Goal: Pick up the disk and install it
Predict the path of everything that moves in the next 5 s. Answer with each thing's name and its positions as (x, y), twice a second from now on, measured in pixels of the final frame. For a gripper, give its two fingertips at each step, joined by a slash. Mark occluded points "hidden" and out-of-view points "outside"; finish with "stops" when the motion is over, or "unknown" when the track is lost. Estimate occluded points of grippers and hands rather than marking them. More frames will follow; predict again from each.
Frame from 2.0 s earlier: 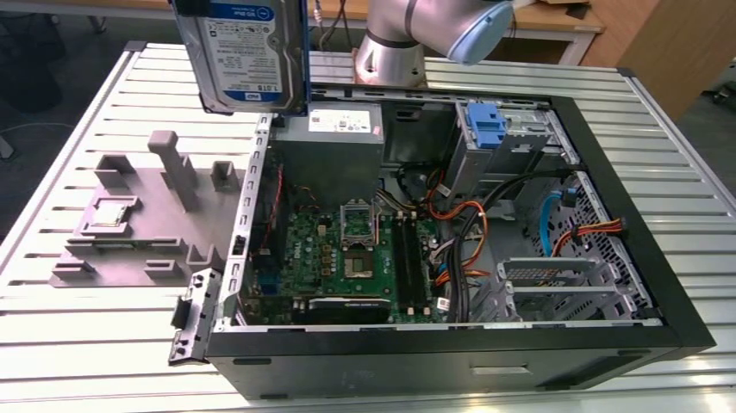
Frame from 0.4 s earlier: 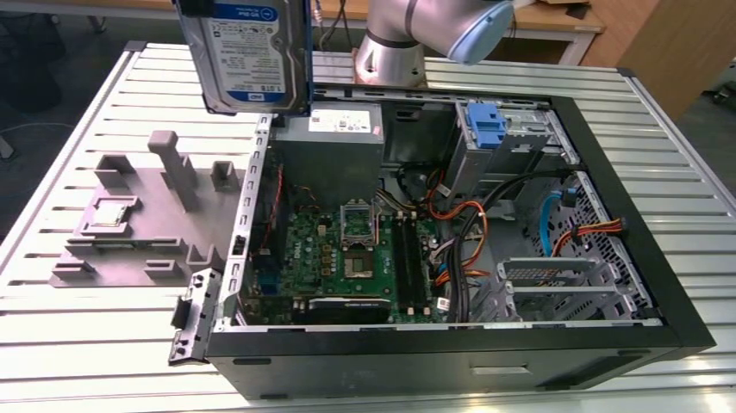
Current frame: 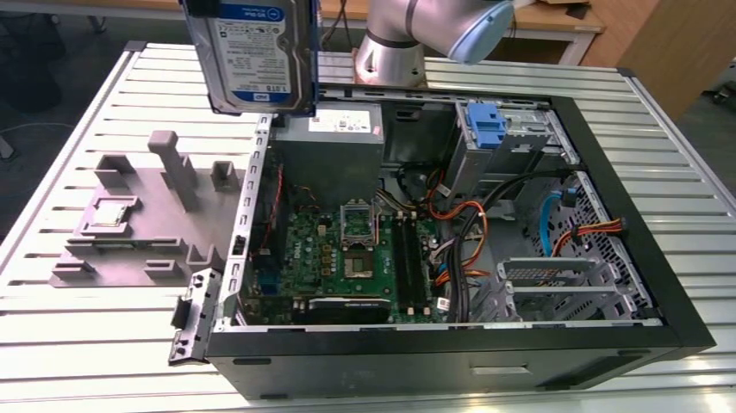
hard disk in blue caddy: (255, 44) (263, 44) (269, 44) (276, 44) (279, 44) (281, 44) (282, 44) (285, 45) (287, 45) stops
gripper: outside/(208, 14) outside/(216, 15) outside/(224, 15) outside/(231, 15) outside/(234, 15) outside/(236, 16) outside/(238, 16) (246, 0)/(240, 16) (248, 0)/(243, 16) stops

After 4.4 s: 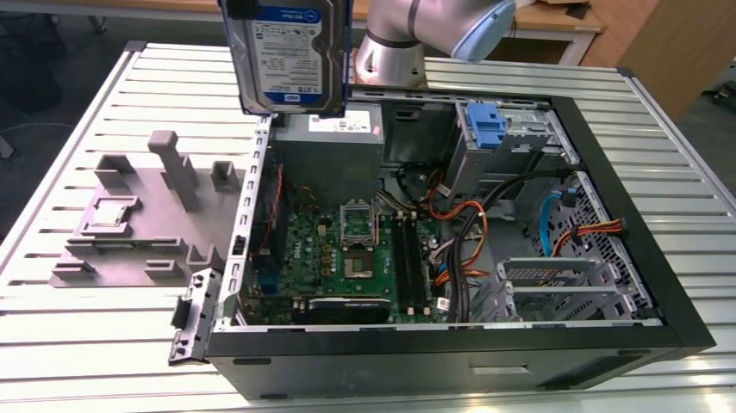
hard disk in blue caddy: (289, 45) (291, 45) (293, 45) (296, 45) (296, 45) (297, 45) (306, 46) (319, 46) (332, 46) (339, 46) (347, 47)
gripper: (251, 0)/(245, 16) (253, 0)/(248, 16) (256, 1)/(251, 16) (258, 1)/(253, 16) (258, 1)/(253, 16) (259, 1)/(254, 17) (269, 1)/(265, 17) (283, 2)/(279, 18) (297, 3)/(295, 19) (305, 3)/(303, 19) (315, 4)/(313, 20)

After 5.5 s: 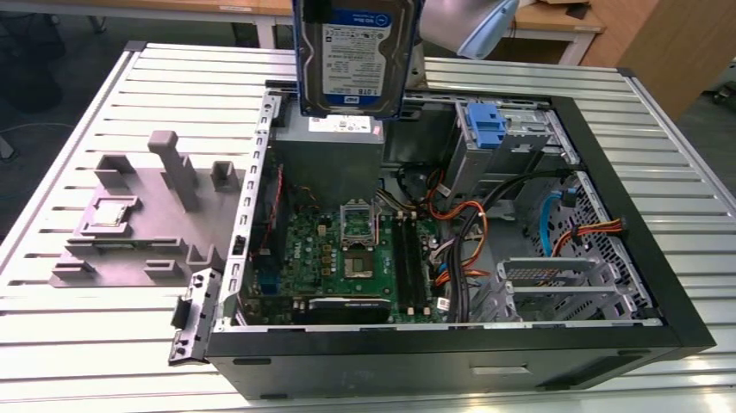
hard disk in blue caddy: (354, 47) (354, 47) (354, 48) (355, 50) (356, 57) (360, 60) (371, 61) (378, 61) stops
gripper: (319, 4)/(318, 20) (319, 4)/(318, 20) (319, 4)/(318, 20) (319, 8)/(317, 23) (319, 14)/(317, 31) (322, 17)/(320, 34) (338, 18)/(338, 35) stops

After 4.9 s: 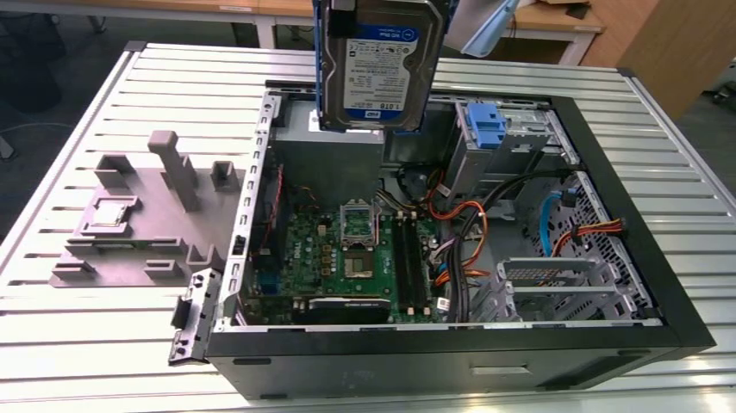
hard disk in blue caddy: (378, 61) (378, 60) (378, 59) (379, 59) (379, 63) (380, 66) (381, 67) (383, 68) (390, 68) (393, 70) (394, 75)
gripper: (342, 18)/(342, 34) (342, 17)/(342, 34) (342, 16)/(342, 33) (342, 16)/(342, 33) (342, 16)/(342, 34) (342, 24)/(342, 41) (342, 25)/(342, 43) (342, 25)/(342, 43) (352, 25)/(352, 43) (355, 27)/(356, 44) (356, 31)/(356, 49)

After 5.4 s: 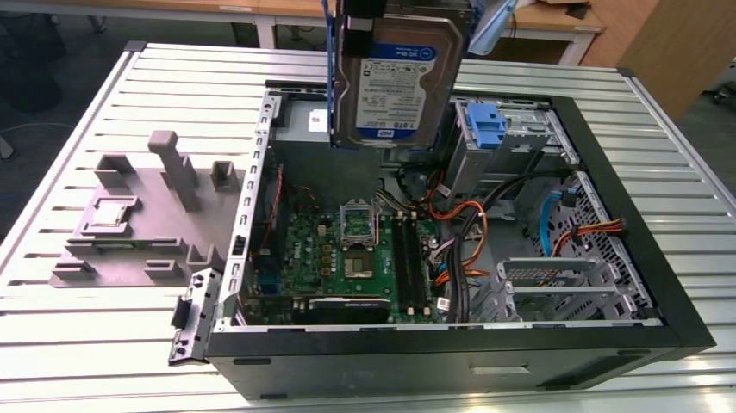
hard disk in blue caddy: (396, 79) (396, 82) (397, 85) (400, 86) (405, 87) (409, 87) (409, 87) (409, 87) (410, 89) (411, 92) (412, 96)
gripper: (356, 35)/(356, 54) (356, 40)/(357, 59) (356, 41)/(357, 61) (356, 41)/(357, 61) (363, 42)/(363, 61) (370, 43)/(371, 62) (370, 43)/(371, 62) (370, 43)/(371, 62) (370, 43)/(371, 62) (371, 46)/(372, 65) (371, 51)/(373, 72)

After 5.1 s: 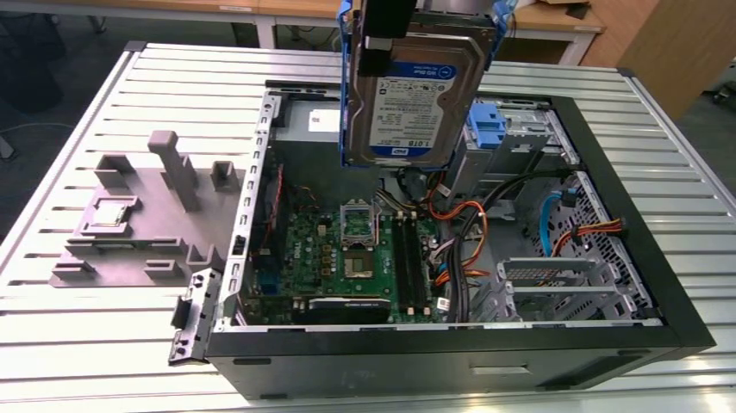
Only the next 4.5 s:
hard disk in blue caddy: (412, 96) (413, 101) (415, 103) (416, 103) (425, 105) (434, 107) (435, 113) (437, 119) (440, 125) (452, 127)
gripper: (371, 52)/(373, 72) (372, 58)/(374, 79) (372, 58)/(374, 79) (374, 58)/(376, 79) (389, 60)/(392, 81) (393, 62)/(395, 83) (394, 68)/(396, 90) (394, 74)/(397, 96) (397, 79)/(400, 102) (409, 84)/(413, 106)

